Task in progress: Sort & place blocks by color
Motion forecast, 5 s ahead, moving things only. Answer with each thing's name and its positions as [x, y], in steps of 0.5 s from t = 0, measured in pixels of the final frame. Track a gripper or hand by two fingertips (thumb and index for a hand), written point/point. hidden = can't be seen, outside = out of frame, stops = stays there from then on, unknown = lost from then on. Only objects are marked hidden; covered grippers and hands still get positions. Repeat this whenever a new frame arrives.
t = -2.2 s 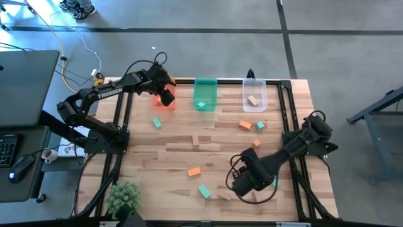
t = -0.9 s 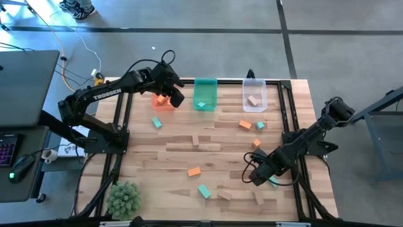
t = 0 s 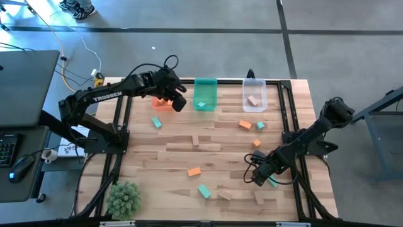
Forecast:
robot's left gripper: [179, 95]/[184, 100] [179, 95]/[184, 100] [179, 94]/[184, 100] [180, 94]/[183, 100] [183, 93]/[186, 100] [183, 93]/[186, 99] [183, 92]/[186, 99] [182, 92]/[185, 99] [179, 91]/[183, 97] [186, 112]/[189, 119] [187, 136]/[189, 144]
robot's right gripper: [257, 175]/[262, 169] [258, 174]/[260, 171] [245, 156]/[247, 153] [235, 123]/[238, 122] [240, 95]/[243, 94] [250, 95]/[253, 94] [248, 102]/[252, 102] [248, 104]/[254, 103] [248, 95]/[255, 94] [248, 88]/[255, 86] [247, 87]/[254, 84]

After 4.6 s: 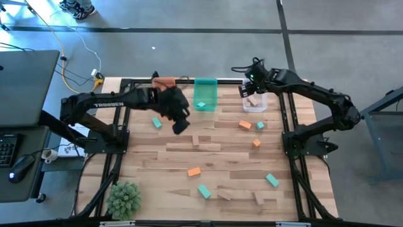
orange rectangular block: [194, 172] [194, 172] [194, 172] [194, 172] [195, 172] [195, 173] [195, 171] hidden hidden hidden [168, 84]
robot's left gripper: [187, 118]/[189, 125] [187, 139]/[188, 146] [188, 150]/[190, 157] [189, 162]/[191, 170] [191, 167]/[194, 175] [191, 168]/[194, 176] [193, 169]/[194, 173] [188, 155]/[189, 158] [180, 118]/[183, 121] [170, 96]/[173, 98] [162, 89]/[165, 90]
robot's right gripper: [247, 87]/[254, 85] [247, 87]/[254, 84] [247, 88]/[253, 85] [247, 88]/[253, 85] [248, 89]/[254, 86] [248, 89]/[255, 86] [248, 90]/[254, 87] [249, 91]/[255, 88] [249, 94]/[255, 90] [247, 95]/[254, 92] [244, 100]/[250, 98]

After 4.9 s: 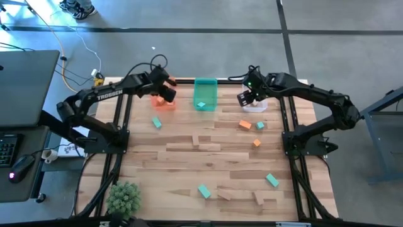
robot's left gripper: [162, 88]/[165, 90] [163, 90]/[166, 91] [161, 85]/[164, 87] [161, 84]/[165, 86] [161, 83]/[166, 86] [164, 83]/[169, 86] [166, 81]/[171, 85] [171, 85]/[175, 89] [174, 85]/[179, 90] stops
robot's right gripper: [245, 98]/[252, 95] [241, 113]/[248, 110] [247, 128]/[253, 125] [255, 130]/[263, 127] [258, 125]/[267, 123] [261, 117]/[269, 114] [256, 126]/[264, 123] [257, 127]/[264, 124] [257, 128]/[264, 125] [255, 127]/[259, 126] [237, 108]/[240, 107]

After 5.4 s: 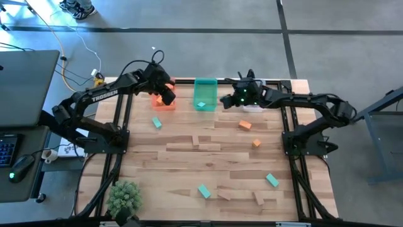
human hand: outside outside outside outside outside outside outside outside [271, 225]/[276, 221] [273, 222]/[279, 218] [273, 218]/[281, 214]
robot's left gripper: [167, 87]/[171, 92] [163, 84]/[168, 90] [163, 85]/[168, 90] [171, 93]/[174, 98] [176, 101]/[178, 107] [170, 105]/[175, 110] [172, 110]/[179, 112] [183, 113]/[190, 113] [191, 105]/[197, 104] [194, 99]/[200, 99] [198, 118]/[206, 119]
robot's right gripper: [220, 100]/[223, 99] [204, 91]/[207, 90] [203, 98]/[206, 96] [208, 99]/[211, 96] [207, 98]/[213, 95] [211, 89]/[217, 86] [222, 73]/[228, 67] [229, 62]/[235, 56] [233, 64]/[239, 57] [236, 61]/[241, 54] [238, 59]/[244, 52]

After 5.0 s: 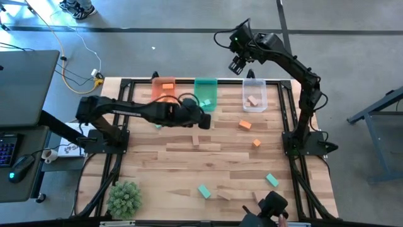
wooden rectangular block: [195, 141] [195, 141] [195, 141] hidden hidden hidden [199, 115] [199, 112] stops
robot's left gripper: [198, 118]/[206, 119] [196, 132]/[204, 133] [192, 138]/[200, 139] [190, 142]/[199, 143] [192, 139]/[196, 140] [195, 139]/[197, 141] [197, 125]/[198, 128] [195, 113]/[196, 116] [195, 115]/[195, 117] [195, 117]/[194, 118] [196, 115]/[195, 114]
robot's right gripper: [238, 59]/[244, 52] [238, 60]/[243, 53] [237, 61]/[243, 54] [237, 61]/[243, 54] [238, 62]/[243, 55] [240, 65]/[245, 58] [238, 75]/[242, 69] [229, 88]/[231, 81] [217, 101]/[217, 92] [203, 113]/[201, 104] [200, 116]/[198, 107]

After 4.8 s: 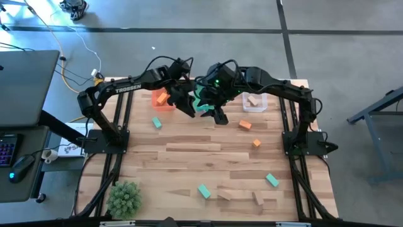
wooden rectangular block: [200, 113] [201, 110] [201, 110] hidden hidden hidden [251, 99] stops
robot's left gripper: [195, 116]/[194, 116] [197, 113]/[195, 113] [199, 113]/[196, 112] [204, 109]/[200, 110] [205, 107]/[202, 109] [209, 99]/[208, 104] [209, 93]/[210, 99] [208, 87]/[210, 93] [203, 77]/[207, 83] [203, 77]/[207, 83] [198, 81]/[203, 86]
robot's right gripper: [201, 116]/[198, 107] [200, 114]/[198, 109] [202, 113]/[201, 111] [214, 112]/[215, 110] [231, 109]/[231, 108] [245, 104]/[245, 103] [251, 92]/[252, 91] [253, 89]/[254, 89] [251, 90]/[252, 90] [250, 91]/[253, 90] [252, 93]/[256, 92]

